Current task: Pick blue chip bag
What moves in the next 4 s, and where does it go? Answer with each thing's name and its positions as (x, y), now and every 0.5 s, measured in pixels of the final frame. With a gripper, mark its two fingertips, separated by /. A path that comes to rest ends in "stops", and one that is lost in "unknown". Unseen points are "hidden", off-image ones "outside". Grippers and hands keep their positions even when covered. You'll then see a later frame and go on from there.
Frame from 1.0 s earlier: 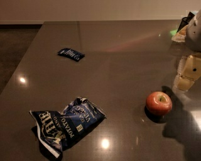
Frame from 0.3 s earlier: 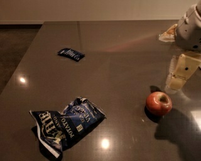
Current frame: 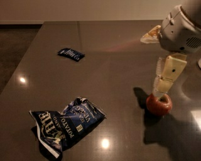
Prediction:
blue chip bag: (66, 125) (66, 125) (66, 125) (66, 125) (66, 125) (65, 123) (64, 119) (62, 114) (62, 93)
robot gripper: (141, 40)/(157, 96) (115, 48)/(136, 106) (95, 60)/(118, 119) (82, 74)/(109, 130) (75, 85)/(102, 139) (72, 93)/(98, 139) (75, 97)/(93, 129) (78, 101)/(88, 118) (82, 86)/(90, 98)

